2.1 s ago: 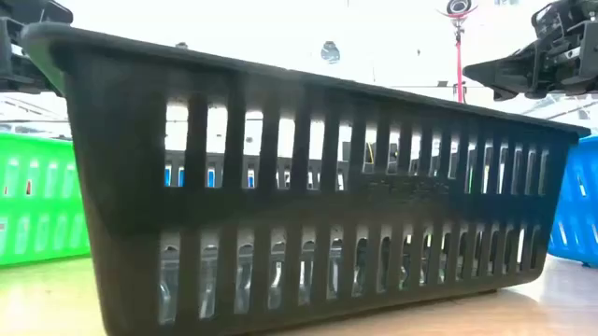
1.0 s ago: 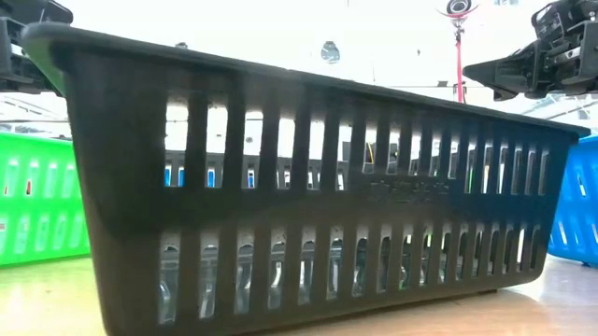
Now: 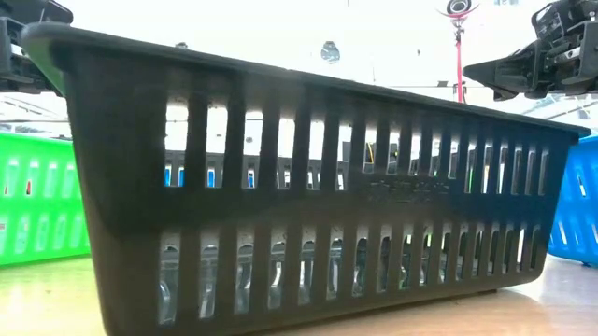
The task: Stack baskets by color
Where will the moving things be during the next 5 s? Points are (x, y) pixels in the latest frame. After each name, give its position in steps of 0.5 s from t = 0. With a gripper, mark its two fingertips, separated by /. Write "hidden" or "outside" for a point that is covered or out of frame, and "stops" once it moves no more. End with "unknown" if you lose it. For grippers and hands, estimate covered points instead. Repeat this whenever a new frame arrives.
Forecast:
robot's left gripper: (136, 69)/(134, 68) (136, 69)/(134, 68) (136, 69)/(134, 68) (136, 69)/(134, 68) (136, 69)/(134, 68) (136, 69)/(134, 68) (136, 69)/(134, 68) (136, 69)/(134, 68) (136, 60)/(134, 59) (137, 50)/(135, 49) outside
robot's right gripper: (467, 77)/(467, 77) (467, 77)/(467, 77) (467, 77)/(467, 77) (467, 77)/(467, 77) (467, 57)/(467, 57) outside outside outside outside outside outside

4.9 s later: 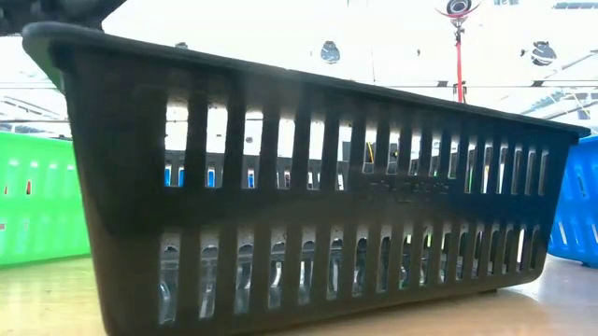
blue slotted plastic basket: (579, 200) (579, 200) (579, 200) (579, 200) (579, 200) (579, 200) (581, 200) (583, 196) (576, 145) (542, 91) (502, 36)

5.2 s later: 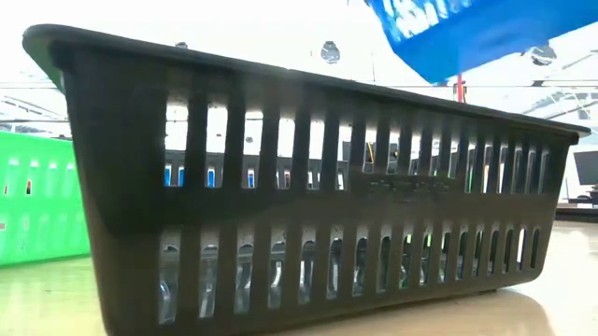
blue slotted plastic basket: (486, 14) (460, 13) (442, 11) (437, 13) (412, 28) (384, 47) (361, 66) (365, 63) (370, 53) (375, 62) (375, 77)
robot's left gripper: outside outside outside outside (350, 12)/(349, 12) (333, 39)/(333, 39) (319, 55)/(319, 55) (326, 36)/(326, 36) (325, 41)/(325, 41) (329, 47)/(329, 48) (327, 43)/(328, 47)
robot's right gripper: outside outside outside outside outside outside (366, 36)/(368, 35) (371, 44)/(370, 43) (367, 44)/(366, 44) (370, 52)/(369, 52) (372, 59)/(372, 59)

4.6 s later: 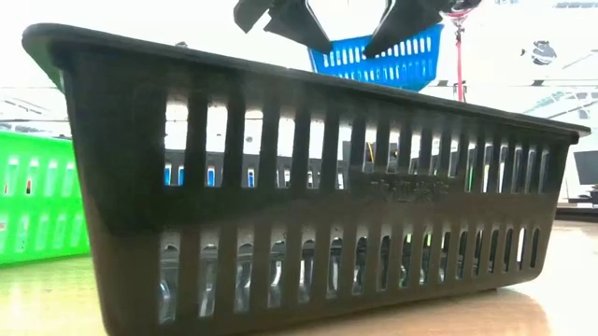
blue slotted plastic basket: (376, 63) (374, 81) (369, 99) (360, 113) (360, 121) (360, 145) (359, 168) (357, 191) (356, 196) (355, 201) (355, 203)
robot's left gripper: (329, 47)/(329, 48) (322, 35)/(325, 42) (255, 53)/(257, 58) (218, 87)/(220, 90) (221, 86)/(222, 88) (230, 81)/(231, 84) (244, 76)/(246, 77) (251, 69)/(253, 70) stops
robot's right gripper: (371, 55)/(370, 55) (372, 62)/(372, 62) (368, 87)/(368, 87) (362, 102)/(362, 102) (371, 103)/(371, 103) (380, 132)/(380, 132) (386, 145)/(386, 145) (386, 163)/(386, 163) stops

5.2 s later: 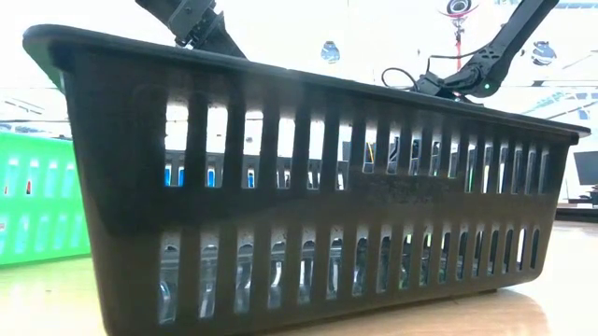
small black slotted basket: hidden hidden hidden hidden hidden hidden hidden (293, 148) (297, 99) (294, 115) (295, 161)
robot's left gripper: (251, 69)/(253, 70) (253, 69)/(254, 69) (251, 68)/(249, 67) (257, 122)/(250, 128) (253, 171)/(243, 178) (254, 193)/(244, 201) (253, 194)/(252, 195) (274, 134)/(274, 135) (283, 94)/(283, 94) (282, 115)/(282, 116) (283, 154)/(283, 154)
robot's right gripper: (387, 165)/(386, 164) (375, 125)/(374, 126) (410, 61)/(405, 68) (433, 47)/(424, 54) (432, 50)/(423, 56) (434, 53)/(424, 58) (433, 53)/(424, 58) (431, 55)/(422, 60) (430, 56)/(421, 60) (420, 58)/(417, 60) (418, 61)/(418, 61)

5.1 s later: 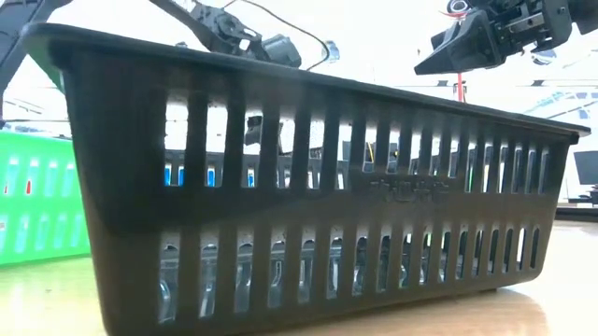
green slotted plastic basket: (448, 211) (448, 211) (448, 211) (448, 211) (448, 211) (448, 211) (444, 209) (411, 179) (387, 140) (354, 128) (335, 129)
robot's left gripper: (281, 161)/(281, 161) (278, 177)/(278, 178) (279, 176)/(279, 178) (283, 150)/(284, 157) (271, 120)/(273, 120) (284, 110)/(285, 109) (287, 107)/(288, 107) (308, 80)/(311, 76) (317, 57)/(323, 49) (319, 64)/(327, 56) (320, 113)/(325, 116)
robot's right gripper: (419, 62)/(419, 62) (419, 63)/(419, 63) (420, 63)/(419, 63) (426, 74)/(425, 74) (474, 110)/(471, 111) (491, 146)/(474, 149) (479, 178)/(464, 176) (445, 159)/(443, 159) (395, 110)/(395, 110) (366, 107)/(366, 107) (351, 124)/(351, 124)

